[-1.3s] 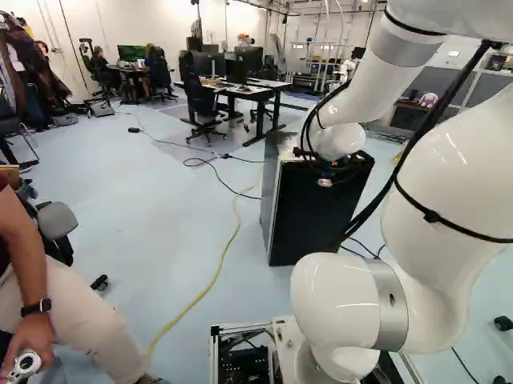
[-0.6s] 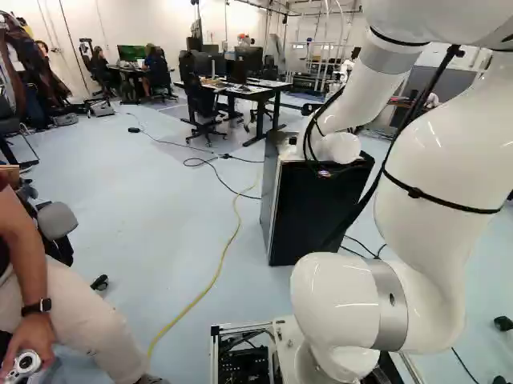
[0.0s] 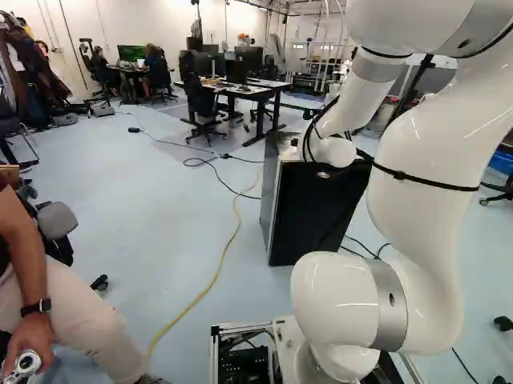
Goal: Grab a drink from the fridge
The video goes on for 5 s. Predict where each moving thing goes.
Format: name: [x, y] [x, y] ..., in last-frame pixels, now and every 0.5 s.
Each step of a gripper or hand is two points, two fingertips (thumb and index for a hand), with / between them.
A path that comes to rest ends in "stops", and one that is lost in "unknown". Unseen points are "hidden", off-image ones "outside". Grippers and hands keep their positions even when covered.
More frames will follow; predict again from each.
white handheld controller: [24, 367] [24, 367] [24, 368] [24, 368] [24, 367] [23, 367] [24, 370] [23, 382] hidden hidden hidden
black office chair with gray armrests: [32, 264] [32, 264] [32, 264] [32, 264] [32, 264] [32, 264] [32, 264] [32, 265] [34, 270] stops
human hand: [6, 373]/[40, 374] [5, 374]/[40, 374] [4, 375]/[41, 374] [5, 374]/[41, 375] [5, 373]/[41, 375] [4, 373]/[39, 374] [8, 374]/[40, 376] [18, 380]/[39, 382] outside outside outside
robot's right gripper: [297, 142]/[326, 144] [298, 141]/[327, 144] [300, 139]/[328, 142] [302, 138]/[329, 141] [308, 138]/[321, 140] [310, 135]/[320, 136] [311, 130]/[321, 131] [309, 131]/[319, 132] [302, 134]/[312, 135] [292, 141]/[303, 142] [283, 153]/[294, 153]

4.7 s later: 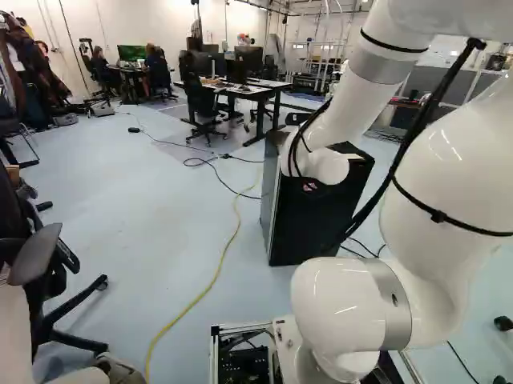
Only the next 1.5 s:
robot's right gripper: [287, 147]/[298, 147] [280, 159]/[292, 159] [276, 167]/[288, 167] [275, 171]/[287, 170]

